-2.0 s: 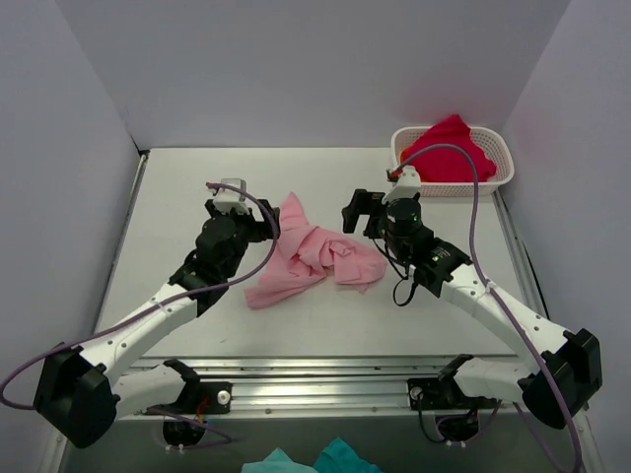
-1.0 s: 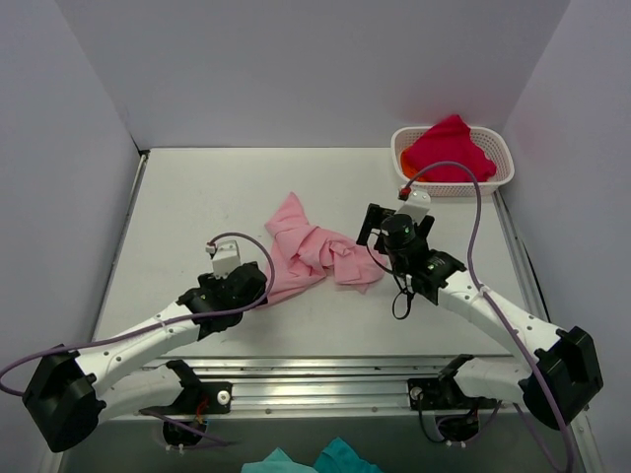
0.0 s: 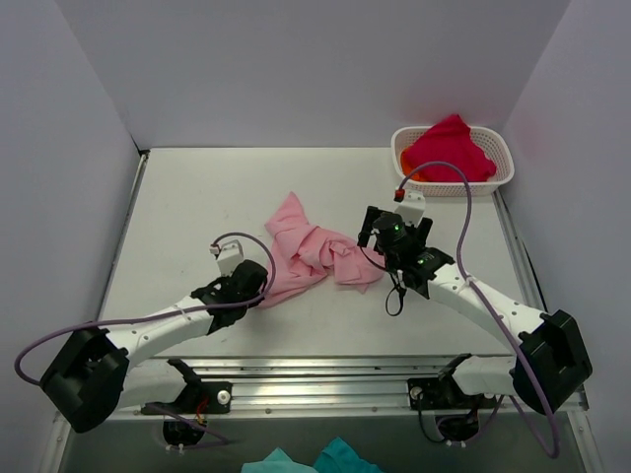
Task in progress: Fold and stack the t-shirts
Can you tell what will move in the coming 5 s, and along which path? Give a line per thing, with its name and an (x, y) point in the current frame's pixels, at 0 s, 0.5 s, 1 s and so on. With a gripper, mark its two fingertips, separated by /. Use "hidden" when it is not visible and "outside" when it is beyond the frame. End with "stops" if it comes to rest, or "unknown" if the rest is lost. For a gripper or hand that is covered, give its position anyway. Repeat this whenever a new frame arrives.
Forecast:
robot's left gripper: (251, 292)/(254, 291) (245, 279)/(245, 279) (239, 276)/(239, 276) (239, 276)/(239, 276) (239, 276)/(239, 276) (233, 270)/(233, 270) (222, 264)/(222, 264) (218, 261)/(218, 261) (219, 265)/(219, 265) (220, 267)/(220, 267) (215, 263)/(215, 263)
robot's right gripper: (368, 230)/(405, 238) (347, 236)/(379, 241) (335, 245)/(363, 249) (338, 248)/(348, 249) (347, 246)/(350, 247) (363, 231)/(366, 232) (383, 229)/(386, 229) (358, 240)/(396, 246) (336, 265)/(369, 267) (344, 265)/(346, 265) (349, 245)/(351, 245)

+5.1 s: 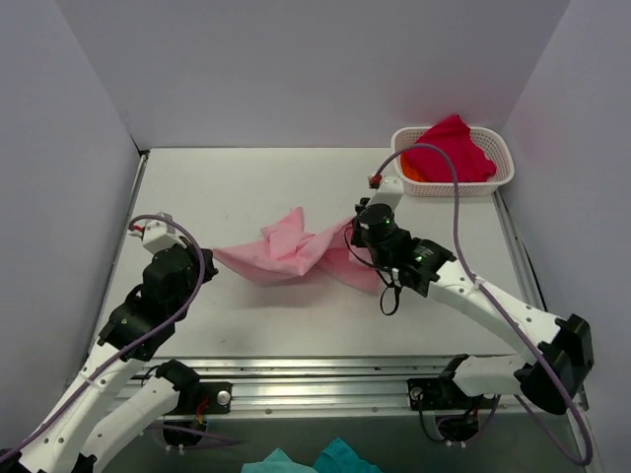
pink t-shirt: (301, 251) (299, 233) (294, 257) (308, 274) (320, 240) (323, 221) (323, 221) (323, 221) (323, 221) (319, 224) (306, 234)
robot's left gripper: (209, 250)/(209, 250) (156, 177)/(156, 177) (70, 181)/(70, 181) (209, 171)/(209, 171) (190, 203)/(214, 189) (199, 176)/(228, 160) (236, 283)/(265, 270) (251, 317)/(278, 303) (278, 302)/(290, 295) (271, 299)/(271, 299) (214, 283)/(214, 283)
robot's right gripper: (354, 221)/(356, 221) (389, 156)/(391, 155) (440, 162)/(441, 157) (316, 144)/(318, 143) (332, 151)/(359, 155) (341, 150)/(371, 154) (373, 165)/(409, 173) (393, 175)/(430, 187) (398, 181)/(436, 193) (399, 184)/(437, 196) (347, 197)/(384, 202)

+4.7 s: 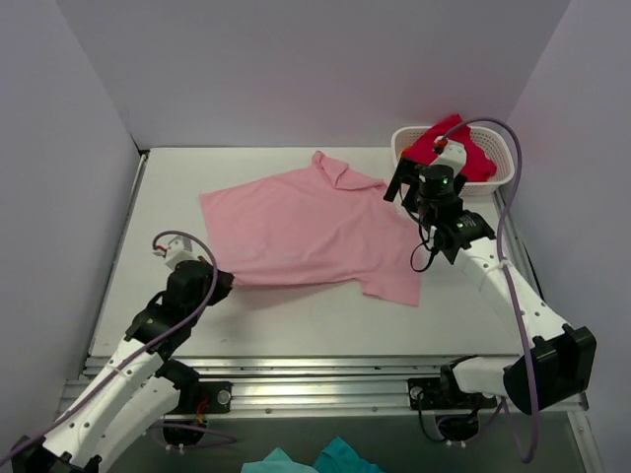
pink t-shirt: (313, 229) (301, 238) (300, 238) (300, 239) (300, 239) (300, 239) (300, 239) (301, 238) (302, 237) (303, 236) (297, 242)
robot's left gripper: (232, 277)/(232, 277) (201, 288)/(201, 288) (201, 287)/(201, 287) (202, 287)/(202, 287) (202, 287)/(202, 287) (202, 286)/(202, 286) (203, 287)/(203, 287) (203, 286)/(203, 286) (203, 286)/(203, 286) (203, 286)/(203, 286) (183, 296)/(189, 290)
robot's right gripper: (390, 184)/(428, 195) (328, 204)/(363, 209) (326, 188)/(355, 194) (315, 175)/(340, 180) (315, 188)/(337, 192) (317, 187)/(331, 190) (322, 184)/(325, 185) (331, 182)/(333, 182) (369, 131)/(395, 144) (370, 134)/(399, 147) (371, 151)/(406, 165)

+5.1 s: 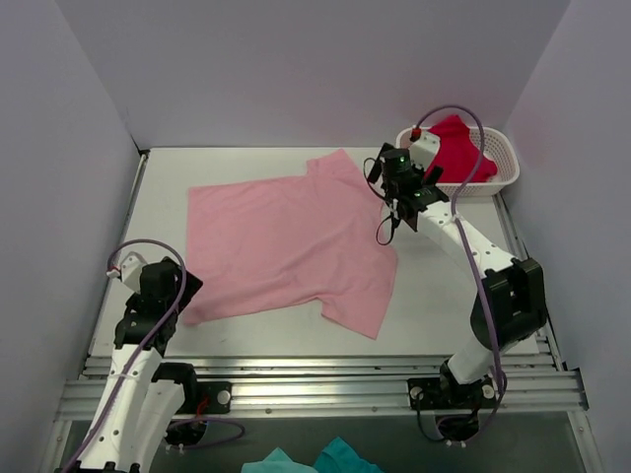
pink t-shirt: (294, 245) (294, 245) (294, 245) (294, 245) (294, 245) (294, 245) (296, 245) (300, 242) (303, 242) (306, 242) (308, 241)
robot's left gripper: (171, 303)/(193, 279) (179, 269)/(205, 251) (265, 247)/(294, 241) (226, 317)/(259, 310) (220, 324)/(252, 313) (218, 328)/(249, 315) (213, 336)/(239, 321) (213, 338)/(235, 325) (214, 342)/(239, 327) (220, 341)/(238, 331) (230, 344)/(250, 333)
robot's right gripper: (381, 172)/(415, 187) (386, 231)/(423, 242) (353, 242)/(390, 248) (362, 300)/(396, 310) (354, 322)/(385, 333) (358, 322)/(368, 326) (383, 321)/(385, 322) (397, 303)/(399, 304) (407, 296)/(408, 297) (416, 284)/(417, 285) (421, 276)/(423, 277)

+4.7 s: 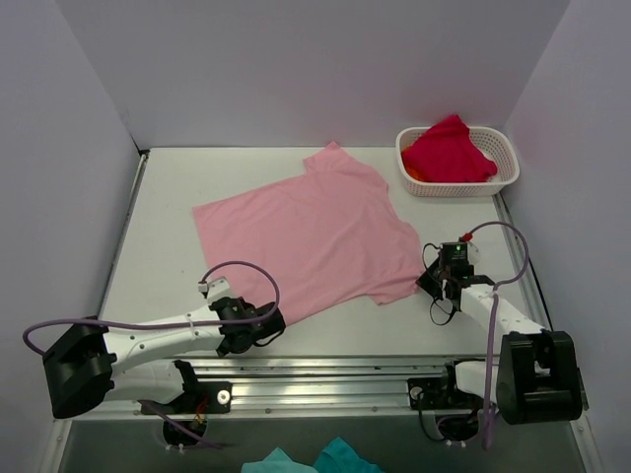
pink t-shirt: (308, 241) (309, 241) (311, 241) (310, 240) (307, 236) (304, 232) (302, 231) (301, 231) (299, 227) stops
robot's left gripper: (224, 342)/(244, 332) (235, 347)/(255, 337) (243, 344)/(245, 343) (241, 337)/(241, 337) (229, 325)/(229, 325) (226, 298)/(226, 298) (219, 284)/(219, 284) (215, 283)/(215, 283) (214, 283)/(214, 283) (202, 292)/(220, 275) (198, 291)/(221, 269)
robot's right gripper: (418, 281)/(420, 283) (423, 275)/(424, 276) (423, 276)/(424, 277) (426, 269)/(428, 270) (419, 257)/(421, 258) (384, 226)/(386, 227) (373, 208)/(375, 209) (368, 207)/(370, 208) (364, 200)/(365, 201) (359, 194)/(365, 198) (352, 187)/(375, 203)

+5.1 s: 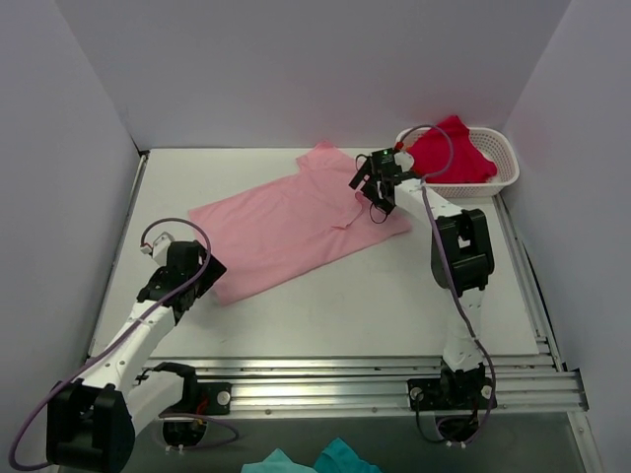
pink t-shirt: (297, 225) (297, 225) (297, 225) (297, 225) (293, 223) (285, 219) stops
robot's left gripper: (197, 289)/(220, 267) (196, 290)/(219, 268) (196, 290)/(219, 269) (197, 291)/(220, 269) (197, 291)/(221, 270) (198, 291)/(221, 269) (195, 287)/(219, 266) (228, 291)/(255, 276) (239, 296)/(266, 280) (235, 305)/(261, 286) (233, 304)/(250, 289)
robot's right gripper: (354, 188)/(377, 204) (334, 196)/(358, 210) (339, 196)/(362, 209) (340, 201)/(364, 214) (336, 193)/(359, 207) (309, 180)/(331, 193) (290, 164)/(311, 176) (389, 174)/(412, 194) (384, 225)/(407, 243) (374, 206)/(393, 223) (386, 208)/(387, 209)

